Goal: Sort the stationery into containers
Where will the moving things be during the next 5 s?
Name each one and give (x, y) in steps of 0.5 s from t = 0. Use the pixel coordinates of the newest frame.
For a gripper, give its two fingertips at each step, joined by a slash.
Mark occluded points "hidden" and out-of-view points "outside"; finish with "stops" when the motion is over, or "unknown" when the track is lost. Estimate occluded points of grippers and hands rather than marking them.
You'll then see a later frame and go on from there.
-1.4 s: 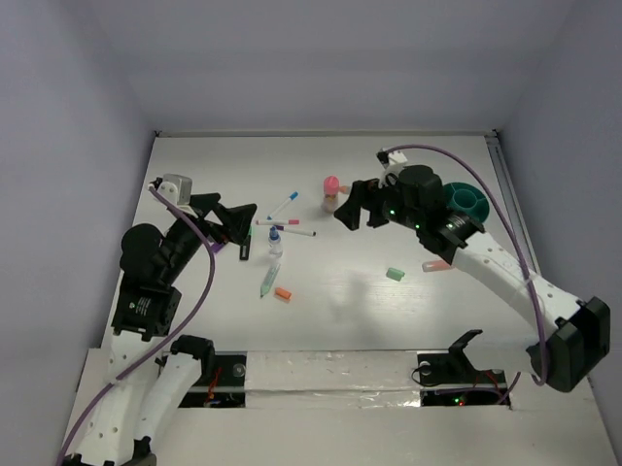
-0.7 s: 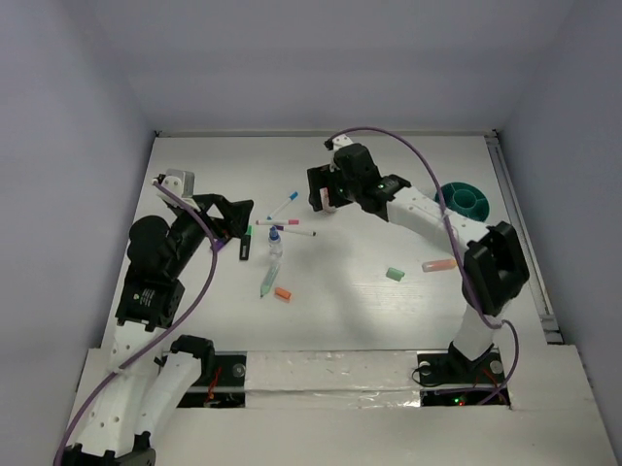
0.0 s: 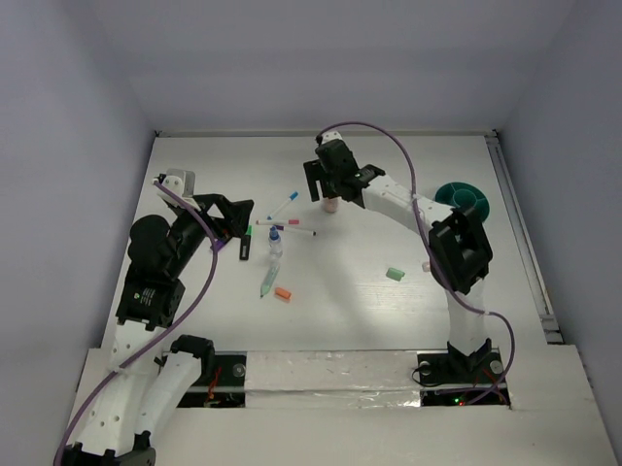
pink-capped bottle: (330, 194) (379, 188) (428, 182) (467, 179) (465, 188) (464, 195) stops
clear bottle with blue top: (275, 242) (275, 242) (275, 242) (275, 242) (275, 242) (275, 242) (275, 242) (275, 242) (275, 242) (275, 242) (304, 209)
robot's right gripper: (316, 190)/(342, 183) (327, 183)/(341, 179) (457, 145)/(474, 151) (474, 163)/(490, 170) (471, 178)/(487, 185) (467, 183)/(483, 190) (433, 166)/(466, 175) (312, 231)/(336, 215) (270, 245)/(289, 230) (271, 234)/(280, 228) (280, 220)/(289, 215)

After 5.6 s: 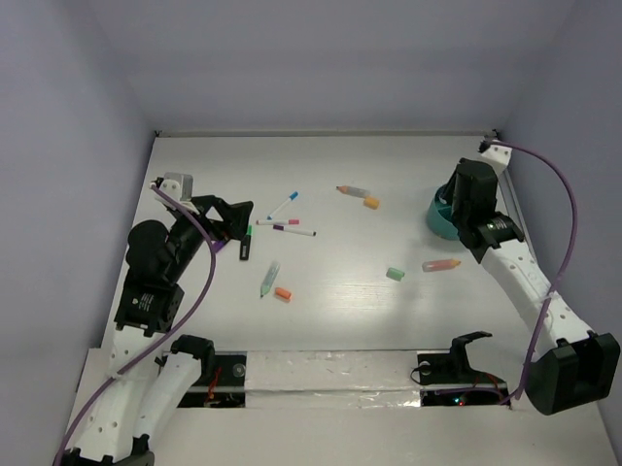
grey highlighter with orange tip: (354, 191) (354, 191) (354, 191) (354, 191) (354, 191) (354, 191) (354, 191) (354, 191) (353, 190) (349, 185) (341, 185)
robot's left gripper: (216, 195)/(252, 201) (220, 196)/(255, 202) (219, 197)/(255, 203) (219, 197)/(255, 203) (224, 198)/(259, 203) (226, 198)/(260, 204) (226, 198)/(261, 204) (227, 199)/(261, 204) (227, 199)/(262, 204) (228, 199)/(261, 204) (241, 202)/(269, 208)
robot's right gripper: (454, 180)/(465, 184) (464, 201)/(475, 205) (463, 203)/(473, 208) (451, 194)/(476, 205) (395, 210)/(400, 210) (364, 203)/(385, 198) (369, 203)/(388, 199) (354, 187)/(371, 179) (346, 195)/(358, 187) (344, 184)/(348, 182) (343, 158)/(343, 158)

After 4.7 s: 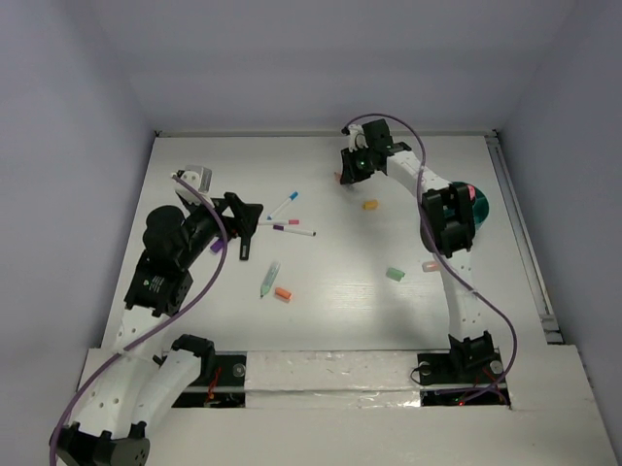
grey highlighter with orange tip: (345, 183) (339, 187) (337, 183) hidden hidden hidden (340, 184) (313, 186) (278, 197) (269, 201) (267, 204)
robot's left gripper: (231, 199)/(261, 205) (253, 202)/(278, 207) (250, 205)/(276, 210) (249, 205)/(276, 211) (249, 205)/(276, 211) (249, 205)/(276, 211) (266, 215)/(291, 220) (273, 216)/(291, 219) (275, 213)/(286, 215) (276, 213)/(281, 214) (272, 217)/(275, 218)
robot's right gripper: (341, 181)/(345, 180) (340, 151)/(340, 151) (338, 185)/(356, 185) (324, 185)/(343, 183) (324, 183)/(339, 182) (332, 182)/(338, 181) (336, 185)/(343, 185) (290, 179)/(296, 178) (272, 192)/(278, 191) (261, 197)/(266, 197) (272, 209)/(288, 207)

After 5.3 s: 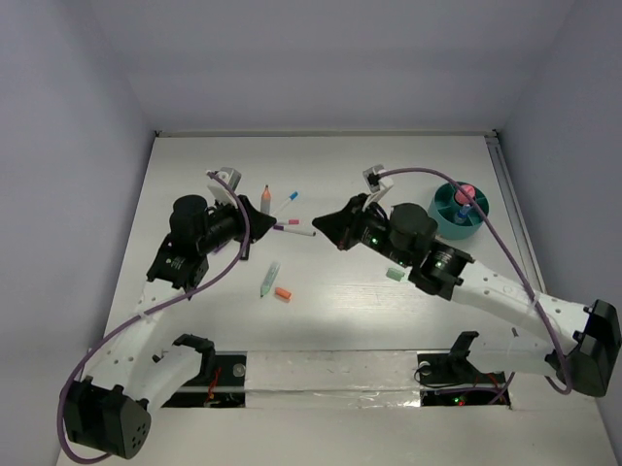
grey highlighter with orange tip: (265, 204) (258, 199) (229, 193) (218, 191) (218, 191) (218, 191) (218, 191) (236, 194) (276, 219) (286, 224) (290, 225)
orange highlighter cap: (283, 293) (283, 293) (283, 293) (283, 293) hidden hidden hidden hidden (307, 189) (300, 184) (299, 187)
robot's left gripper: (271, 217)/(274, 218) (265, 213)/(268, 214) (230, 205)/(233, 205) (225, 204)/(229, 204) (224, 204)/(228, 204) (225, 204)/(229, 204) (225, 204)/(229, 204) (245, 203)/(248, 203) (289, 230)/(289, 232) (297, 238)/(296, 241) (302, 236)/(302, 239)
robot's right gripper: (310, 222)/(310, 222) (291, 312)/(299, 305) (277, 298)/(287, 285) (277, 293)/(286, 279) (275, 299)/(282, 285) (277, 291)/(282, 282) (280, 290)/(283, 286) (289, 261)/(293, 256) (309, 184)/(312, 181) (300, 172)/(300, 169) (294, 180)/(293, 177)

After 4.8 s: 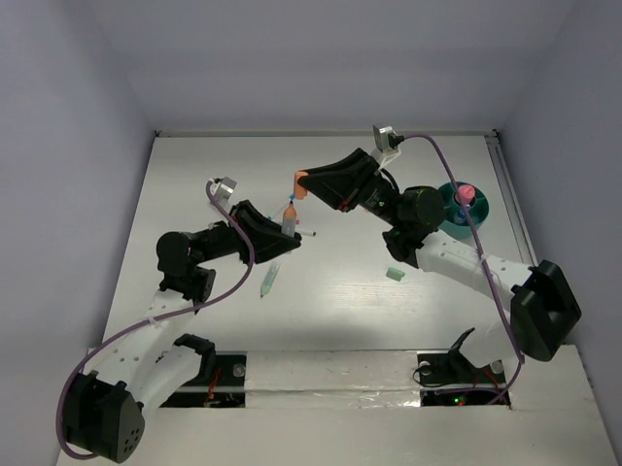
grey highlighter with orange tip: (289, 224) (292, 227) (293, 228) (294, 229) (295, 227) (295, 225) (296, 225) (297, 226) (297, 225) (296, 222) (301, 223)
orange highlighter cap: (300, 184) (297, 191) (295, 193) (294, 195) (295, 192) (297, 189) (298, 189) (298, 190) (298, 191) (299, 197) (308, 202)
robot's right gripper: (299, 175)/(298, 172) (296, 182)/(294, 179) (295, 184)/(293, 180) (292, 185)/(290, 182) (293, 185)/(291, 182) (296, 184)/(293, 182) (296, 186)/(293, 183) (297, 187)/(294, 184) (297, 188)/(294, 185) (296, 192)/(294, 189) (305, 201)/(303, 198)

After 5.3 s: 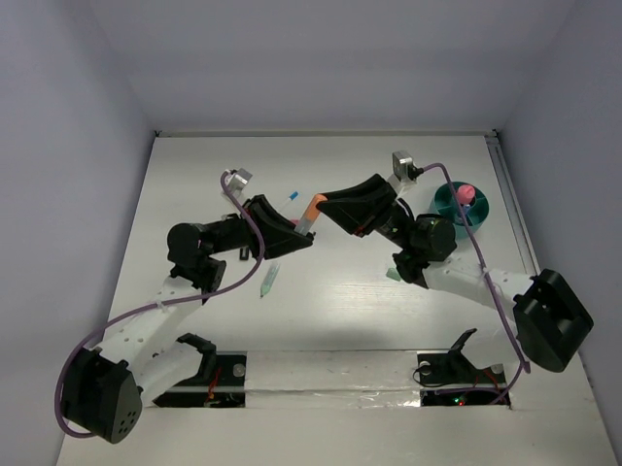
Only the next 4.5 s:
grey highlighter with orange tip: (304, 225) (299, 226) (303, 234) (304, 231) (302, 227) (299, 222) (294, 213) (297, 215) (301, 221) (303, 220)
orange highlighter cap: (316, 207) (303, 205) (307, 212) (312, 210) (311, 207) (309, 204) (302, 193) (304, 195) (309, 202) (310, 201)
robot's left gripper: (312, 234)/(311, 237) (312, 235)/(311, 238) (315, 242)/(314, 244) (315, 238)/(315, 240) (313, 232)/(313, 235) (310, 238)/(310, 240) (307, 218)/(307, 221) (309, 220)/(309, 222) (313, 227)/(313, 229) (313, 227)/(313, 230)
robot's right gripper: (314, 206)/(313, 202) (297, 206)/(297, 202) (301, 214)/(302, 211) (306, 214)/(307, 210) (302, 210)/(303, 206) (306, 219)/(308, 215) (296, 283)/(308, 264) (307, 245)/(325, 218) (297, 213)/(314, 195) (296, 211)/(299, 207)

